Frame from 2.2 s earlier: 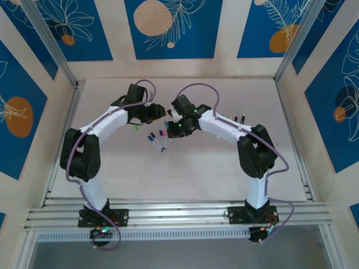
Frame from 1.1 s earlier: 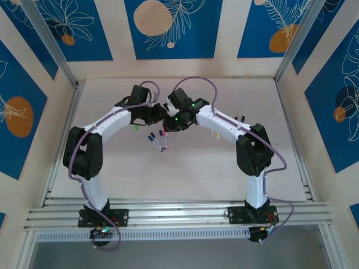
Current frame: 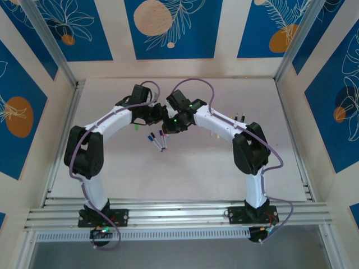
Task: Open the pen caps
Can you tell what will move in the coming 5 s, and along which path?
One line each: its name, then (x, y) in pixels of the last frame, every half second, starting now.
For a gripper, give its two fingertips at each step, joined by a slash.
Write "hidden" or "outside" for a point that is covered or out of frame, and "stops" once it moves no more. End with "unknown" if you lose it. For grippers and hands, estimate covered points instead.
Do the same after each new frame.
white marker with light blue end: (166, 128) (179, 163) (187, 135) (192, 131) (196, 128) (197, 127) (201, 128) (207, 130) stops
light blue cap: hidden (156, 100) (150, 112) (144, 120) (140, 125) stops
robot's left gripper: (167, 118)/(168, 117) (159, 99)/(160, 98) (150, 109)/(152, 109) (141, 119)/(143, 119) (140, 124)/(142, 124) (139, 124)/(141, 123) (138, 124)/(141, 123) (138, 119)/(142, 119) (138, 111)/(143, 111) (145, 116)/(150, 115) (148, 119)/(152, 117)
robot's right gripper: (165, 132)/(165, 132) (178, 166)/(178, 166) (185, 138)/(186, 138) (193, 130)/(194, 130) (195, 130)/(195, 130) (196, 130)/(197, 130) (201, 130)/(201, 130) (209, 134)/(209, 134) (209, 134)/(213, 134) (183, 135)/(188, 134) (166, 140)/(169, 140)

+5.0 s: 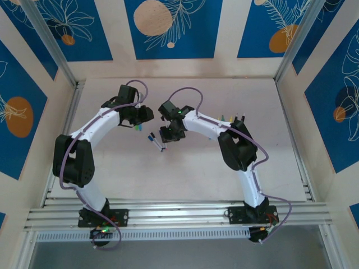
white marker with pink end: (165, 141) (165, 141) (165, 141) (167, 141) (170, 139) (172, 131) (169, 131) (166, 131) (166, 128) stops
pink cap: hidden hidden hidden hidden hidden (170, 123) (167, 123) (164, 123) (163, 120) hidden hidden
robot's left gripper: (148, 119)/(152, 117) (149, 118)/(153, 116) (148, 119)/(152, 118) (147, 121)/(151, 119) (147, 120)/(152, 117) (155, 122)/(164, 117) (162, 122)/(169, 118) (165, 121)/(169, 118) (167, 120)/(168, 119) stops
robot's right gripper: (166, 140)/(170, 140) (166, 143)/(169, 143) (165, 144)/(168, 144) (167, 144)/(170, 143) (172, 143)/(172, 143) (173, 134)/(173, 134) (170, 136)/(170, 136) (168, 135)/(168, 135) (167, 132)/(167, 132) (165, 132)/(169, 132) (166, 131)/(166, 131)

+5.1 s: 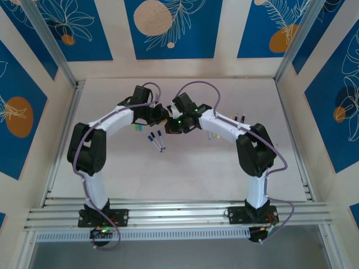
white marker with pink end: (167, 127) (175, 129) (183, 131) (188, 132) (190, 132) (192, 131) (199, 129) (205, 127) (206, 131) stops
robot's left gripper: (167, 118)/(169, 117) (161, 101)/(162, 100) (150, 117)/(152, 117) (145, 126)/(147, 126) (143, 127)/(146, 126) (143, 127)/(146, 126) (143, 118)/(144, 118) (144, 119)/(145, 119) (147, 116)/(147, 115) (147, 116)/(147, 116) (153, 118)/(153, 118)
robot's right gripper: (167, 132)/(167, 132) (179, 158)/(179, 157) (186, 136)/(186, 136) (188, 134)/(188, 134) (189, 135)/(189, 135) (193, 133)/(193, 133) (201, 129)/(202, 129) (205, 130)/(205, 130) (205, 132)/(209, 131) (201, 129)/(205, 128) (172, 130)/(177, 129)

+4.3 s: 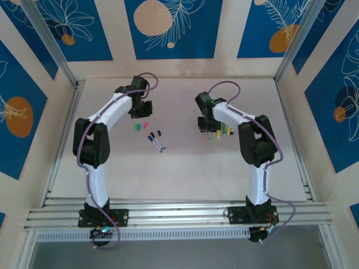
white marker with purple end: (162, 141) (162, 141) (162, 141) (162, 141) (162, 141) (162, 141) (164, 140) (164, 137) (164, 134) (162, 133) (160, 132)
purple cap: (159, 133) (159, 133) (159, 133) hidden hidden hidden hidden hidden (160, 125) (158, 124) hidden
robot's left gripper: (147, 115)/(147, 115) (149, 115)/(150, 115) (153, 121)/(155, 120) (149, 120)/(152, 118) (146, 122)/(149, 120) (145, 122)/(148, 120) (145, 124)/(148, 121) (149, 122)/(155, 119) (155, 124)/(160, 121) (157, 125)/(162, 122) (160, 122)/(162, 121)
robot's right gripper: (205, 130)/(209, 130) (184, 127)/(189, 126) (166, 137)/(171, 136) (160, 140)/(164, 139) (161, 142)/(165, 141) (163, 143)/(166, 142) (166, 142)/(167, 142) (171, 141)/(171, 141) (165, 137)/(165, 137) (162, 135)/(162, 135) (160, 134)/(160, 134)

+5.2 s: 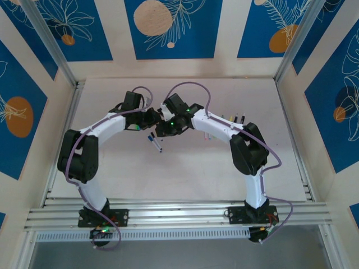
white marker with purple end: (159, 132) (159, 132) (167, 139) (177, 135) (187, 132) (195, 133) (202, 134) stops
purple cap: hidden hidden (161, 122) (155, 122) (150, 121) (148, 123) (148, 124) (148, 124) (149, 125) (148, 127) (148, 128)
robot's left gripper: (161, 121)/(162, 121) (161, 122)/(162, 121) (164, 120)/(165, 119) (160, 110)/(161, 109) (152, 121)/(154, 120) (150, 123)/(152, 122) (150, 123)/(152, 123) (151, 123)/(152, 122) (149, 126)/(151, 125) (146, 126)/(150, 126) (145, 125)/(149, 124)
robot's right gripper: (158, 135)/(161, 134) (159, 135)/(159, 135) (165, 144)/(166, 144) (175, 153)/(175, 153) (188, 132)/(188, 132) (198, 136)/(200, 135) (201, 136)/(205, 135) (198, 131)/(204, 130) (197, 132)/(202, 132) (196, 133)/(201, 132) (192, 134)/(198, 133)

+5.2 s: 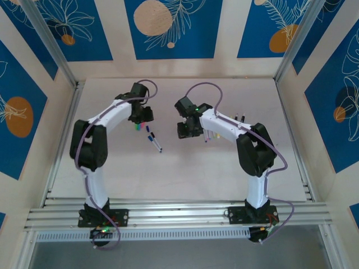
white marker with black cap: (157, 141) (157, 141) (157, 141) (157, 141) (158, 140) (167, 140) (169, 136) (165, 131) (164, 130) (163, 130) hidden
robot's left gripper: (145, 120)/(150, 119) (140, 127)/(145, 125) (136, 133)/(140, 131) (138, 132)/(141, 130) (139, 131)/(142, 129) (141, 128)/(145, 125) (157, 124)/(161, 121) (161, 123)/(166, 120) (164, 121)/(165, 120) (164, 121)/(165, 120) (167, 122)/(168, 122)
robot's right gripper: (183, 135)/(190, 134) (162, 141)/(167, 140) (154, 143)/(158, 141) (158, 144)/(161, 143) (159, 144)/(163, 142) (165, 142)/(165, 142) (169, 137)/(170, 137) (167, 136)/(167, 136) (165, 133)/(165, 133) (162, 136)/(165, 135) (167, 139)/(167, 138)

